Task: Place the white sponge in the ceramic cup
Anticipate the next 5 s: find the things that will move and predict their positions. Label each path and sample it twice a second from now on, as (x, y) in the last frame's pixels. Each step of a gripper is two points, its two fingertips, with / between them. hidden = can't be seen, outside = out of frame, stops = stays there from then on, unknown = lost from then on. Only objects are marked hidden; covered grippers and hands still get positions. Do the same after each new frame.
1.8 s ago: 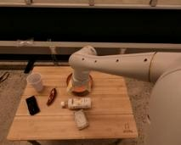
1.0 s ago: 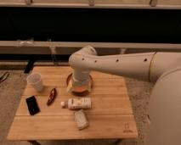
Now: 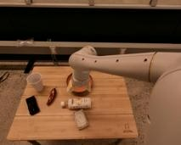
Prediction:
white sponge: (81, 120) (81, 120) (81, 120) (81, 120) (81, 120) (81, 120) (81, 120) (81, 120) (79, 114) (68, 102) (54, 89)
robot's right gripper: (88, 92)/(68, 95) (88, 92)/(68, 95) (88, 92)/(68, 95) (88, 102)/(68, 108) (86, 110)/(66, 117) (87, 114)/(68, 120) (88, 114)/(69, 121) (83, 117)/(75, 120) (78, 113)/(77, 113) (66, 100)/(65, 100) (49, 87)/(48, 88)

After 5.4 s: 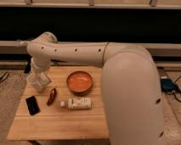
white sponge: (42, 79) (39, 78) (36, 76) (33, 77) stops
robot's right gripper: (41, 78)/(39, 78) (34, 71)/(33, 72) (31, 70)/(29, 71) (35, 72)/(23, 79) (36, 72)/(19, 81) (36, 72)/(19, 81) (38, 72)/(22, 81) (40, 72)/(24, 82) (40, 74)/(24, 85) (41, 73)/(26, 84) (44, 72)/(29, 83)

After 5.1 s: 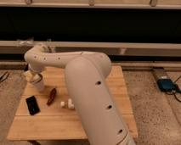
robot's right gripper: (44, 72)/(29, 83) (45, 71)/(29, 82) (45, 71)/(29, 82) (46, 72)/(31, 82) (46, 72)/(31, 82) (47, 71)/(31, 80) (50, 71)/(34, 79) (51, 71)/(36, 80) (51, 73)/(36, 83) (49, 75)/(34, 85) (48, 75)/(33, 85)

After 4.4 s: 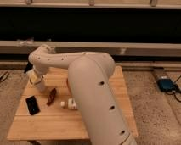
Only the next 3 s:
white sponge: (34, 77) (35, 78) (36, 79) (37, 79) stops
robot's right gripper: (49, 74)/(34, 85) (48, 75)/(33, 86) (49, 72)/(33, 82) (50, 71)/(34, 79) (54, 71)/(38, 79) (55, 72)/(40, 81) (55, 71)/(40, 80)

